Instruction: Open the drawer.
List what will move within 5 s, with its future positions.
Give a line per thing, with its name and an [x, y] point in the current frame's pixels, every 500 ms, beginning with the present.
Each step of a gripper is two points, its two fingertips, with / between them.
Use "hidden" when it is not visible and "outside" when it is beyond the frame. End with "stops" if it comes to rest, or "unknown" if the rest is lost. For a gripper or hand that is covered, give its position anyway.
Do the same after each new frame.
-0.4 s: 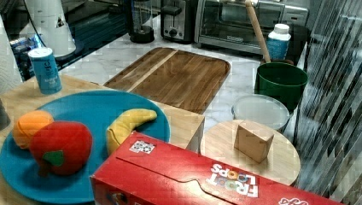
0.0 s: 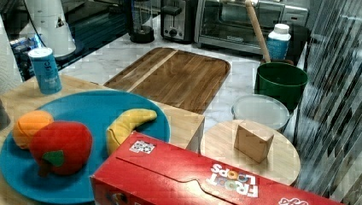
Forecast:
black robot gripper: outside outside [154, 32]/[175, 24] [152, 40]/[173, 31] [146, 54]/[167, 43] [138, 71]/[160, 58] [132, 85]/[154, 72] [125, 98]/[148, 85] [121, 106]/[145, 94] [122, 106]/[147, 94] [133, 99]/[159, 88]

